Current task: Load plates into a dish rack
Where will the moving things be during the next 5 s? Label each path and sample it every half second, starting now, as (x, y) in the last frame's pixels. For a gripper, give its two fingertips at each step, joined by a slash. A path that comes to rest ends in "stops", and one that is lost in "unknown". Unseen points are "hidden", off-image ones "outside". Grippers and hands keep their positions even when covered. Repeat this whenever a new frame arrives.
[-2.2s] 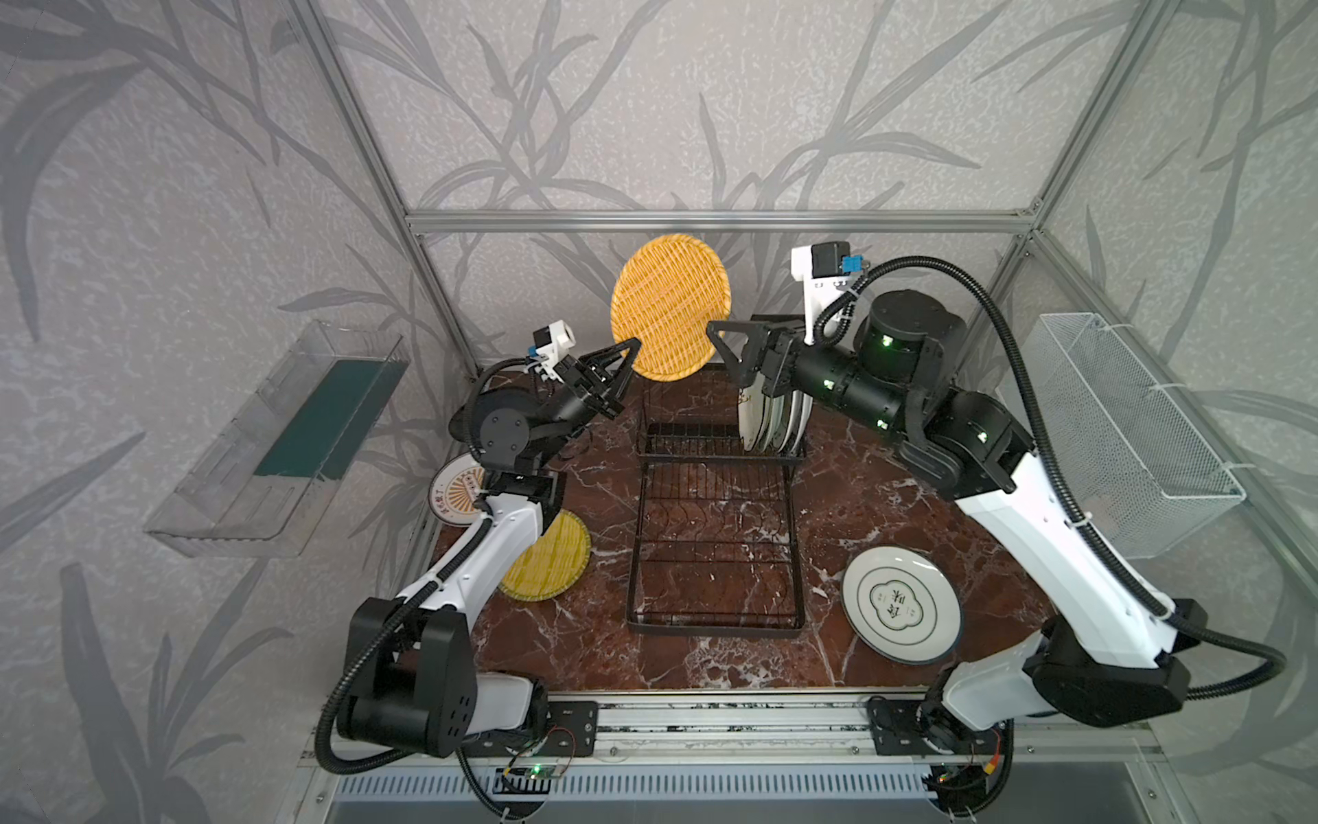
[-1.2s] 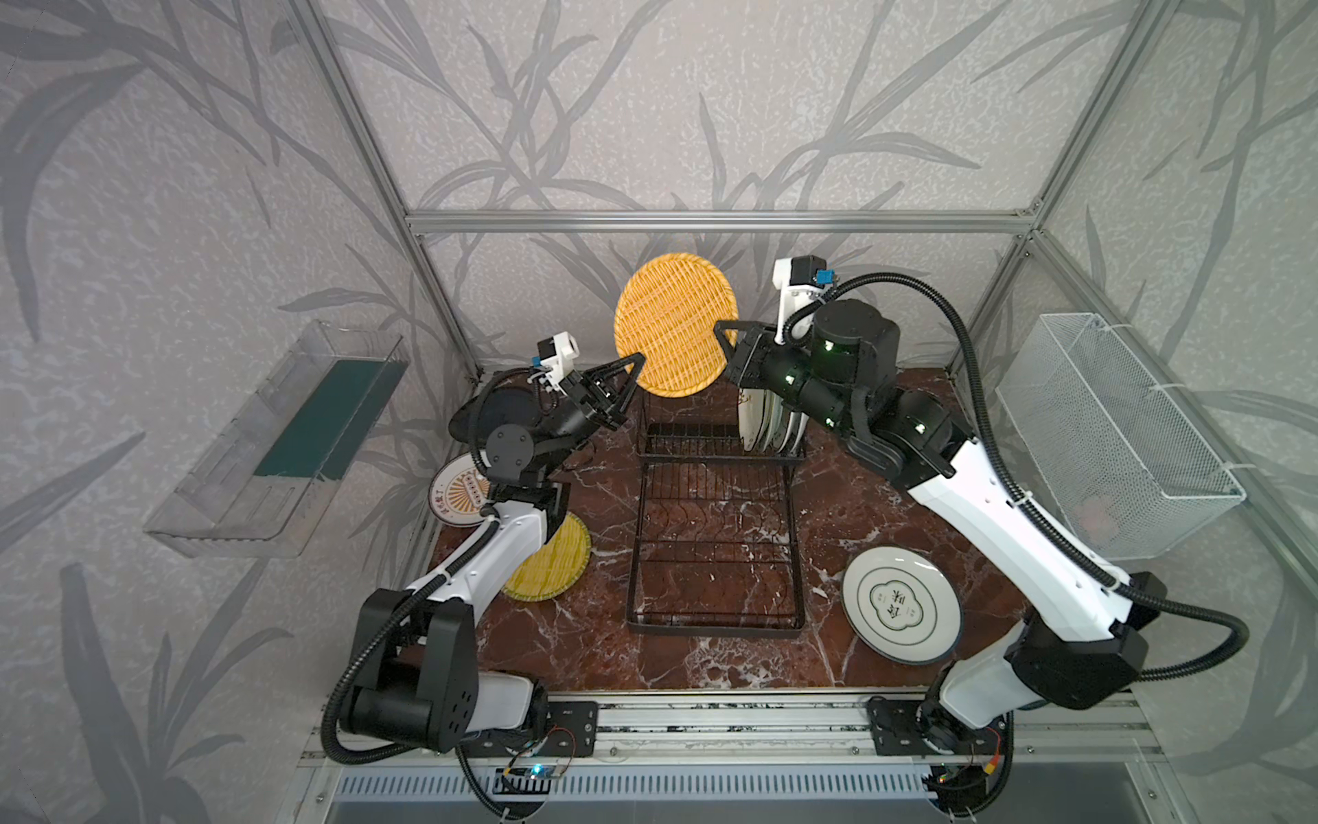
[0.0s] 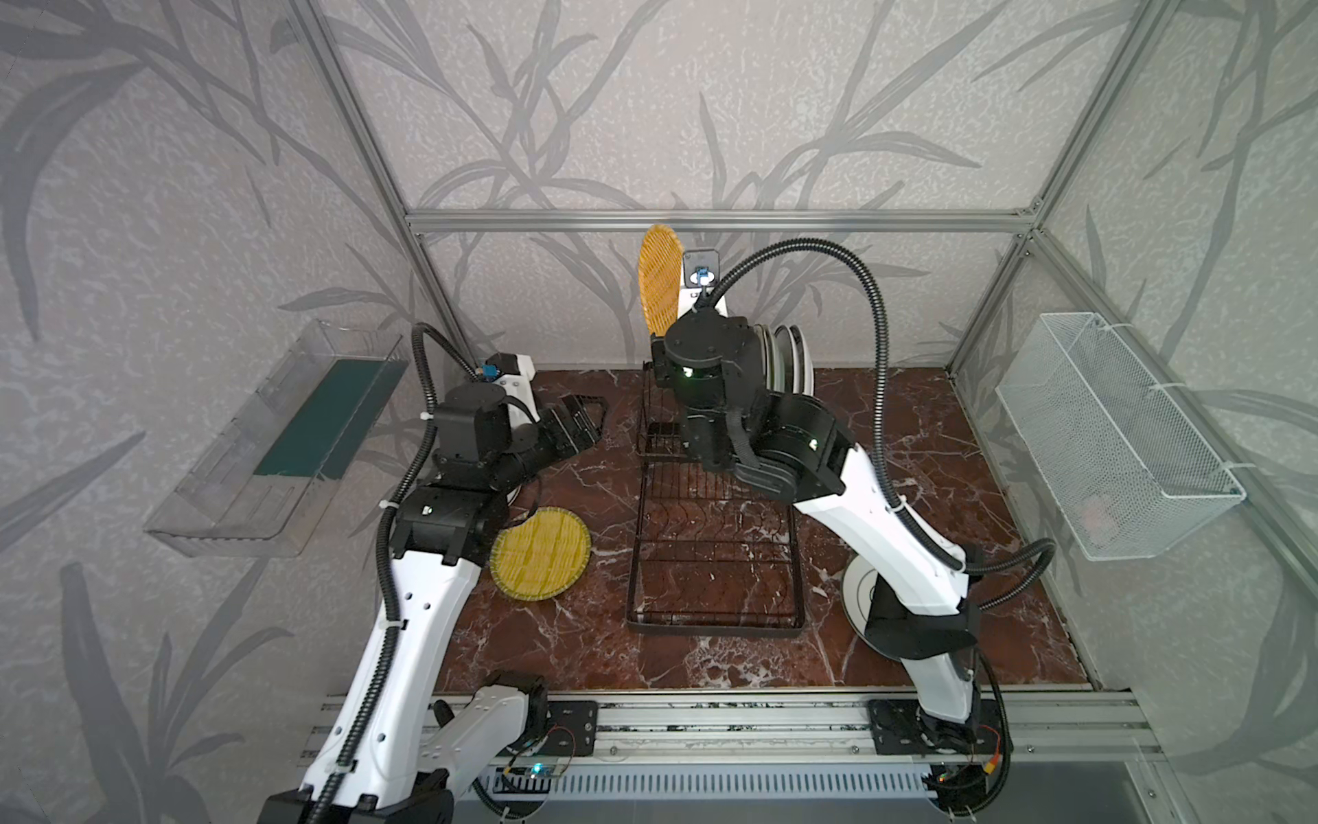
orange woven plate: (661, 284) (691, 319) (715, 352) (728, 365) (734, 378) (734, 385) stops
robot's left gripper: (568, 420)/(607, 402) (568, 447)/(609, 430) (571, 457)/(611, 441) (574, 458)/(615, 443) (575, 459)/(616, 444) (578, 463)/(618, 448) (578, 465)/(618, 450) (579, 465)/(619, 450) (579, 465)/(619, 450) (576, 471)/(621, 455) (582, 499)/(626, 489)
robot's right gripper: (695, 303)/(702, 303) (714, 320)/(721, 320) (732, 349)/(738, 349) (749, 355)/(754, 356) (750, 369)/(755, 369) (745, 375)/(750, 375) (742, 383)/(751, 384) (723, 381)/(747, 382) (708, 375)/(744, 376) (683, 365)/(733, 362) (753, 427)/(812, 403)

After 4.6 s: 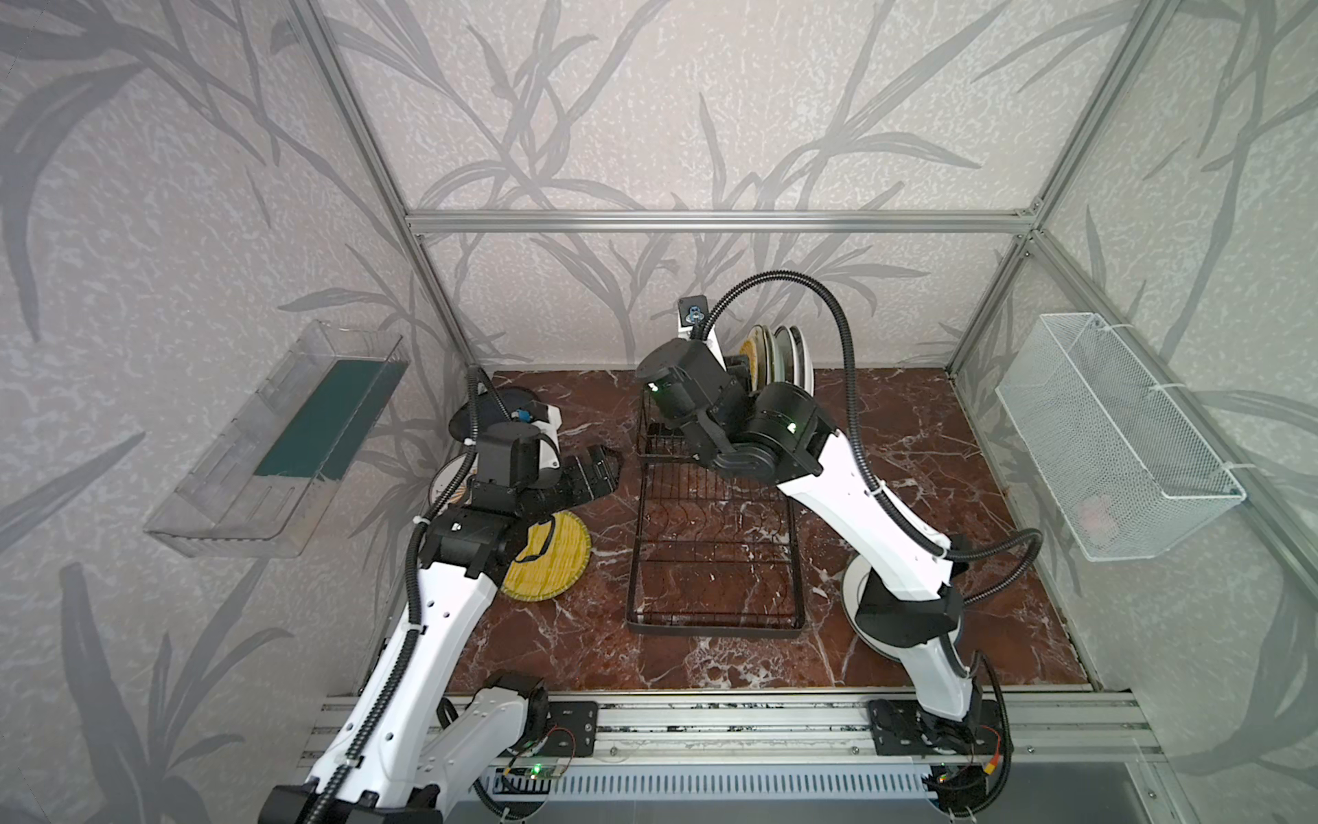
orange woven plate: (741, 391) (741, 391) (741, 391) (741, 391) (741, 391) (741, 389) (741, 375) (736, 356) stops
black wire dish rack: (717, 494) (717, 494) (717, 494) (717, 494) (717, 494) (719, 492) (722, 479) (719, 459) (715, 450) stops
robot's left gripper: (576, 474)/(623, 458) (585, 508)/(628, 498) (613, 549)/(650, 541) (618, 547)/(645, 542) (624, 548)/(643, 544) (637, 544)/(641, 543) (643, 530)/(646, 529) (641, 504)/(644, 503) (638, 499)/(642, 498) (626, 501)/(647, 492) (604, 480)/(642, 465)
robot's right gripper: (672, 367)/(725, 359) (791, 451)/(851, 427) (799, 532)/(851, 520) (784, 552)/(820, 547) (789, 550)/(806, 548) (794, 550)/(797, 550) (794, 530)/(797, 530) (787, 503)/(790, 503) (780, 496)/(786, 497) (759, 488)/(788, 491) (815, 467)/(858, 478)

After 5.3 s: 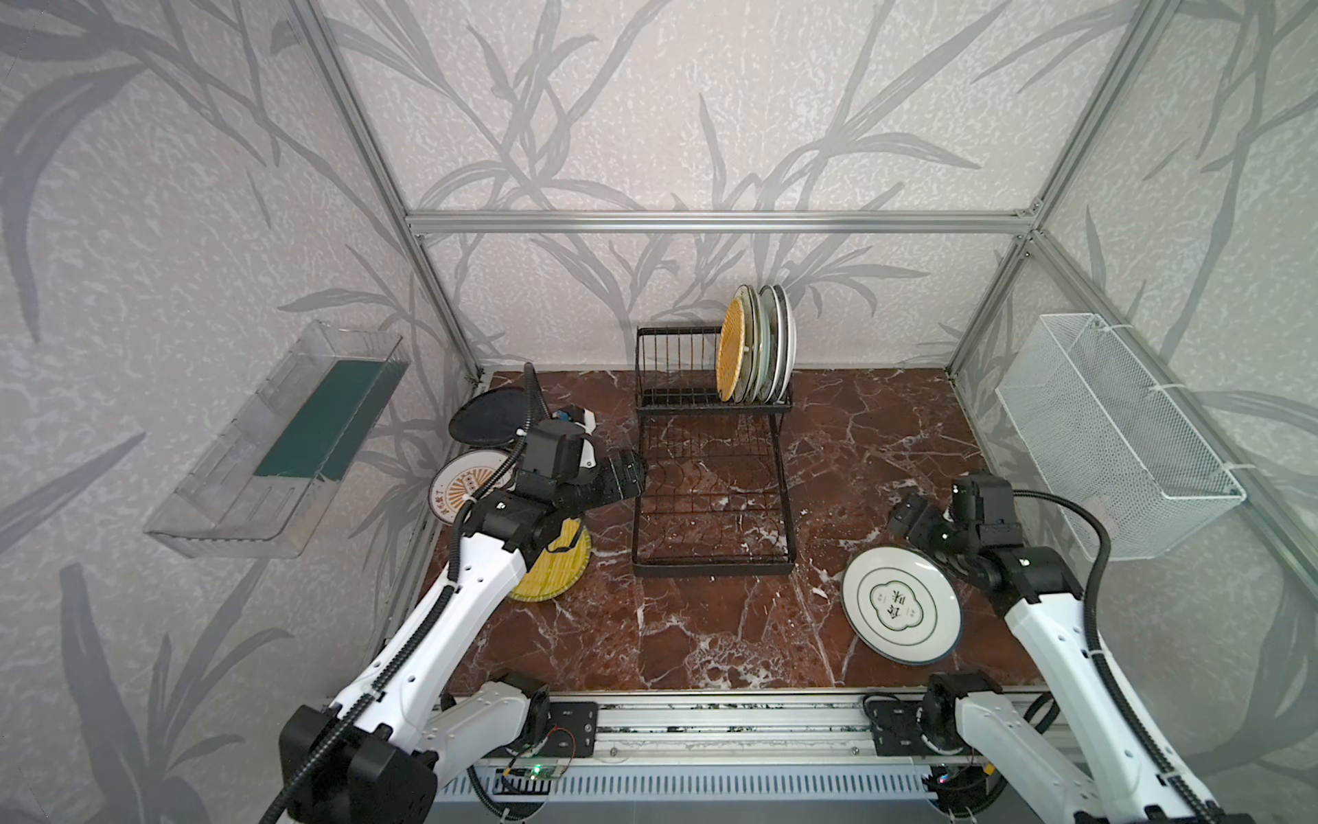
white plate with dark rim: (900, 604) (900, 604) (889, 594) (867, 571) (856, 555) (853, 546) (860, 535) (874, 507) (864, 481) (831, 492) (819, 498)
robot's left gripper: (600, 477)/(646, 464) (605, 492)/(651, 483) (607, 492)/(653, 483) (607, 492)/(653, 482) (607, 491)/(652, 481) (606, 491)/(651, 479) (607, 489)/(651, 477) (609, 479)/(652, 468) (684, 464)/(730, 490) (796, 509)/(813, 564) (812, 524)/(818, 549)
robot's right gripper: (892, 510)/(941, 544) (935, 581)/(975, 635) (905, 584)/(936, 638) (885, 562)/(905, 610) (884, 571)/(892, 593) (885, 579)/(889, 588) (893, 572)/(896, 577) (912, 535)/(914, 538) (899, 493)/(902, 496) (868, 509)/(871, 513) (862, 511)/(865, 515)

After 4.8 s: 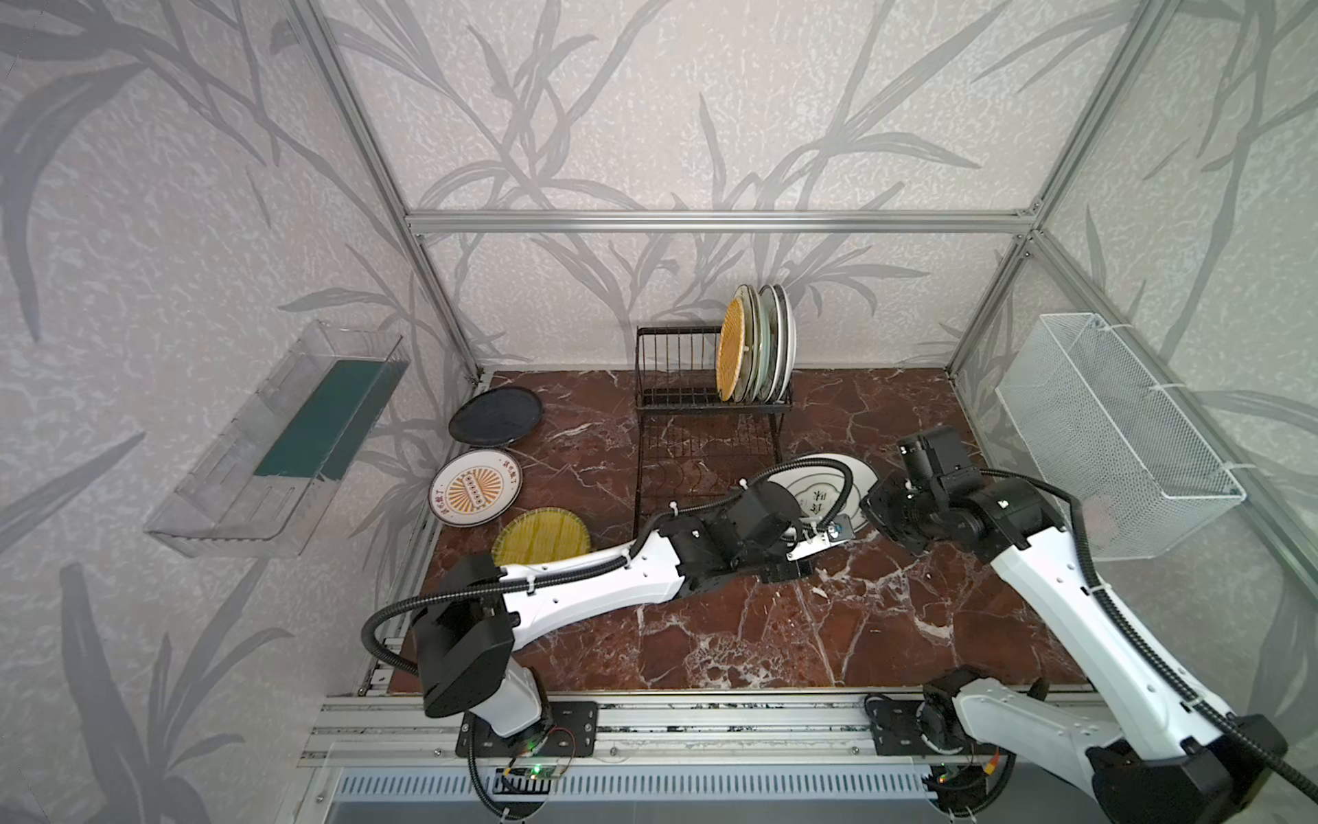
white plate with dark rim: (820, 496) (818, 501) (807, 509) (760, 478) (686, 342) (700, 307) (711, 313) (714, 327) (715, 339) stops
robot's left gripper: (808, 521)/(817, 558) (818, 534)/(820, 541) (811, 548)/(812, 551) (753, 514)/(755, 516) (692, 352)/(695, 353) (715, 299)/(718, 298) (723, 295)/(726, 295) (723, 308)/(725, 307) (727, 322)/(729, 322) (726, 326)/(729, 326) (726, 318)/(736, 317)
robot's right gripper: (863, 511)/(866, 515) (859, 511)/(862, 514) (833, 460)/(874, 500) (833, 414)/(870, 442) (831, 412)/(861, 428) (816, 439)/(840, 444) (807, 451)/(828, 455) (803, 453)/(823, 459) stops

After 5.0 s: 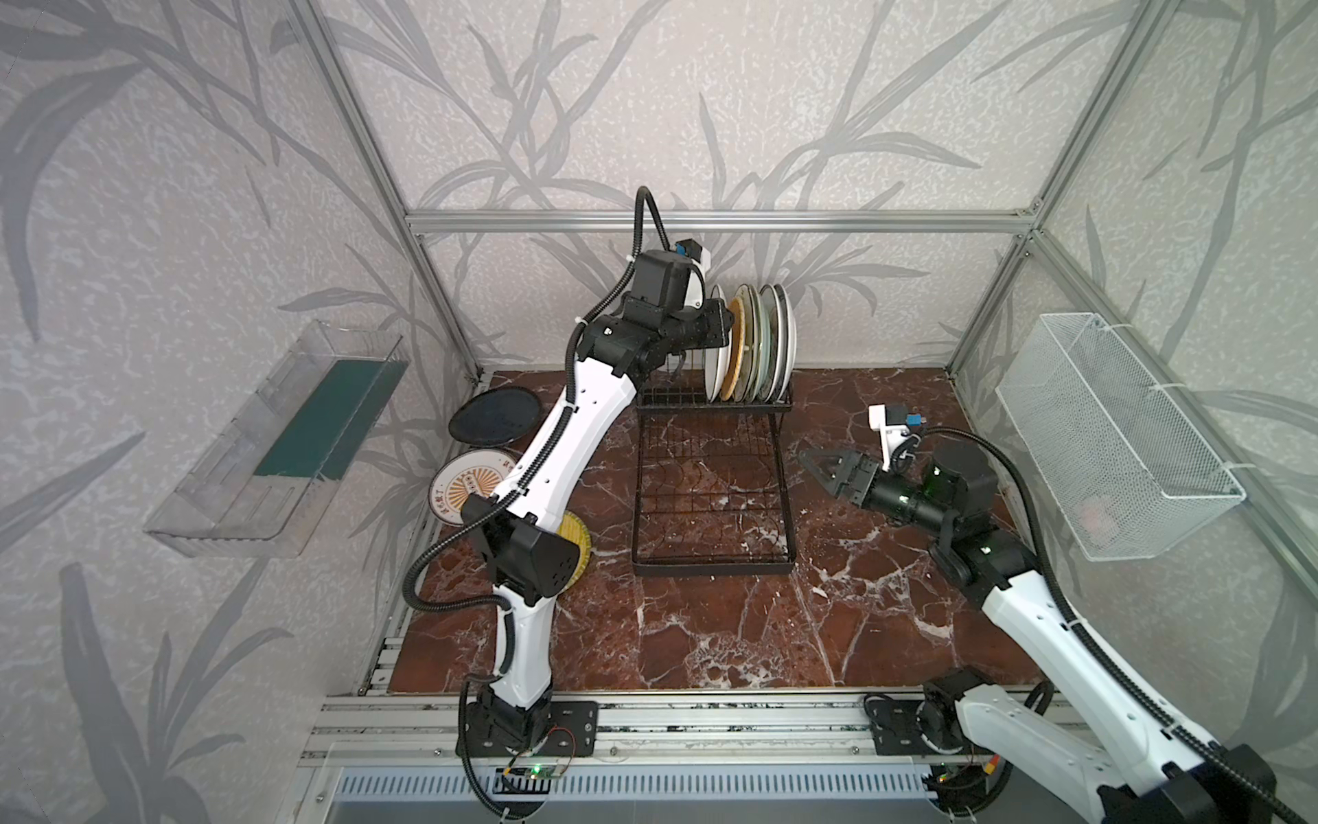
yellow woven plate: (540, 554) (540, 554) (540, 554) (540, 554) (540, 554) (540, 554) (540, 554) (540, 548) (540, 543) (549, 530) (557, 514)
robot's left gripper: (726, 318)/(736, 317) (715, 297)/(747, 293) (632, 365)/(678, 359) (559, 556)/(611, 531) (545, 608)/(565, 563) (551, 603)/(558, 564) (553, 604)/(558, 565) (558, 592)/(560, 560) (559, 587)/(560, 569) (566, 568)/(566, 563) (568, 541)/(568, 538)
robot's right gripper: (799, 455)/(818, 464) (802, 460)/(822, 467) (814, 472)/(835, 476) (780, 493)/(803, 494) (727, 525)/(749, 514) (711, 522)/(731, 511) (708, 523)/(729, 513) (706, 523)/(727, 515) (712, 515)/(732, 509) stops

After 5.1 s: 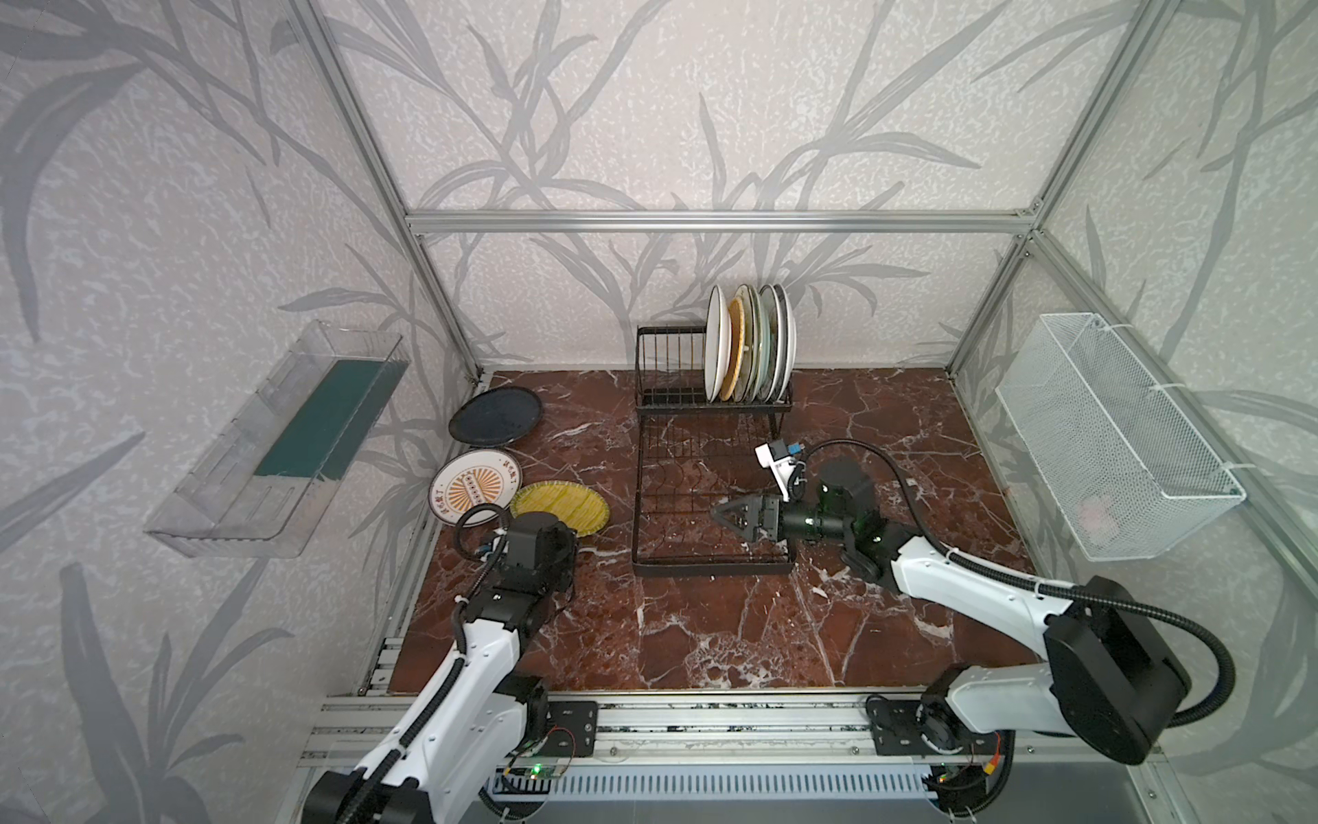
yellow woven plate: (558, 511) (543, 470) (584, 453) (624, 461) (642, 472) (656, 478) (667, 473) (687, 428) (665, 336) (640, 309) (694, 317)
robot's left gripper: (567, 535)/(568, 533) (550, 501)/(550, 499) (575, 491)/(576, 490) (605, 505)/(605, 503) (619, 517)/(619, 516) (628, 521)/(629, 520) (627, 532)/(633, 522) (580, 521)/(615, 506) stops
robot's right gripper: (712, 512)/(732, 509) (713, 512)/(735, 508) (714, 490)/(735, 486) (701, 477)/(721, 481) (691, 474)/(709, 480) (691, 469)/(697, 473) (699, 480)/(700, 481) (729, 434)/(733, 434) (696, 345)/(702, 345) (665, 315)/(670, 315) (706, 313)/(711, 313)

